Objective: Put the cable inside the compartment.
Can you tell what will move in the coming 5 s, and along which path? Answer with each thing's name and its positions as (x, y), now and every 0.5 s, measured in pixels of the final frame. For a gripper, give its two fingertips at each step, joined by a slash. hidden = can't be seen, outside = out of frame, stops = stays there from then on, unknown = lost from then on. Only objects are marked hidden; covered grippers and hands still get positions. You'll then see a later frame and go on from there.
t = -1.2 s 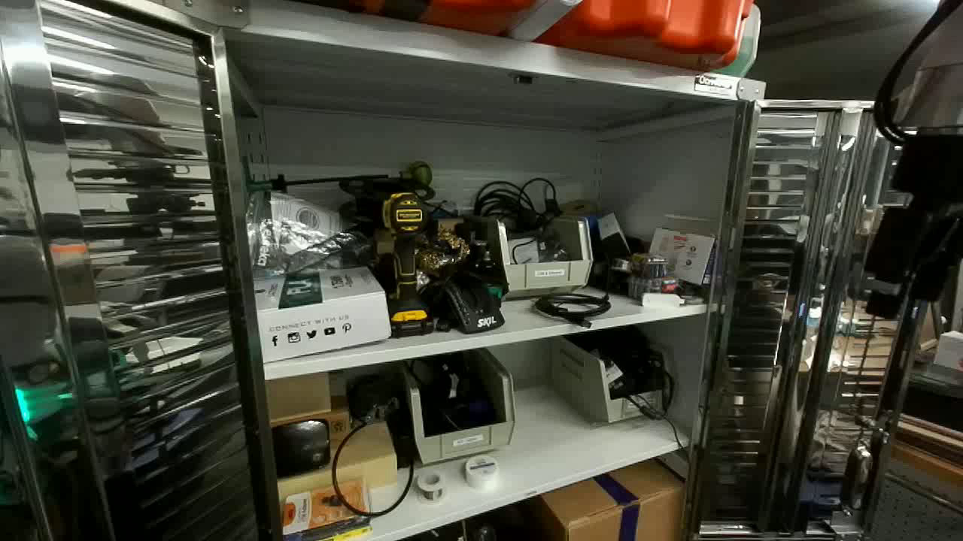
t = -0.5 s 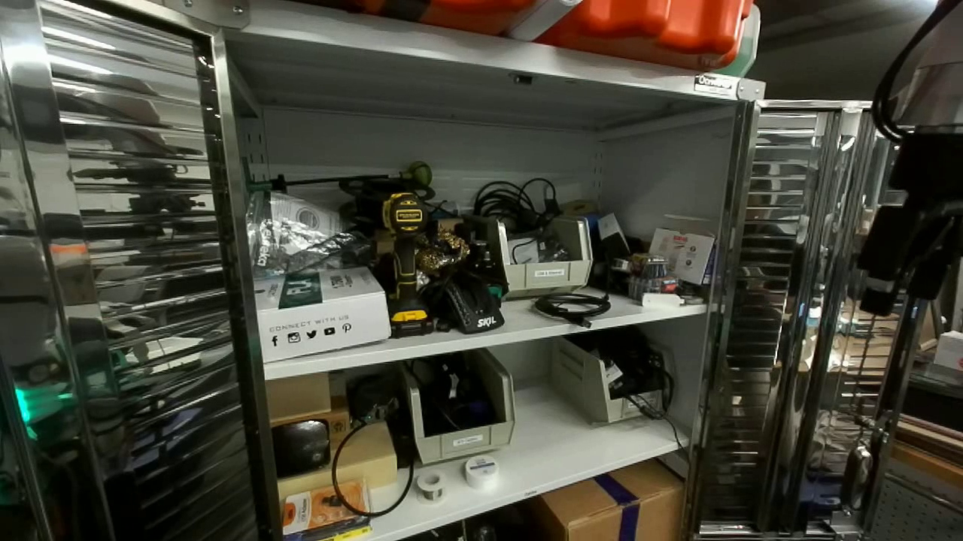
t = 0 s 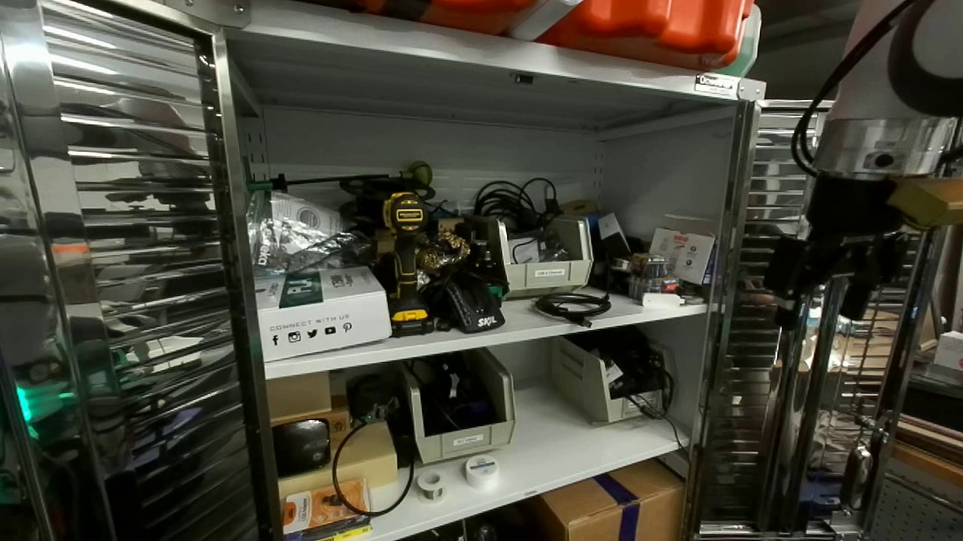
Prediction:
coiled black cable: (572, 307) (572, 307) (572, 307) (572, 307) (572, 307) (572, 307) (569, 307) (586, 302) (600, 268) (600, 229) (573, 216)
gripper: (846, 319)/(785, 328) (767, 307)/(705, 303) (693, 298)/(637, 288) (650, 288)/(600, 279) (632, 297)/(585, 287) (629, 314)/(583, 305) (609, 313)/(587, 308) (619, 294)/(613, 293) (654, 279)/(648, 278) (643, 217)/(637, 215) (613, 227)/(608, 225)

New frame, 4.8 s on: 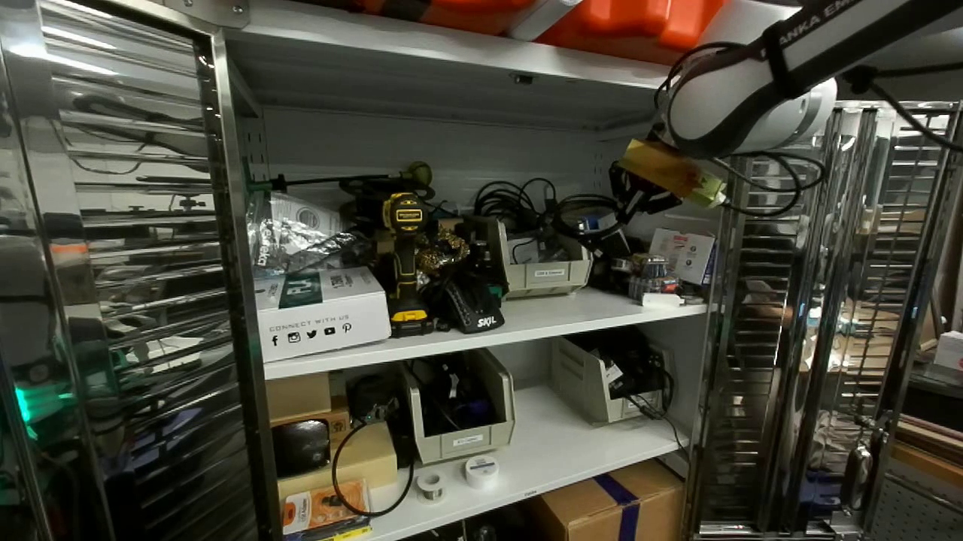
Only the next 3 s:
coiled black cable: (585, 218) (556, 212) (535, 225) (530, 233) (530, 238) stops
gripper: (626, 221)/(620, 219) (594, 220)/(590, 217) (569, 227)/(565, 224) (563, 236)/(548, 225) (589, 240)/(553, 219) (647, 262)/(597, 242) (820, 255)/(746, 249)

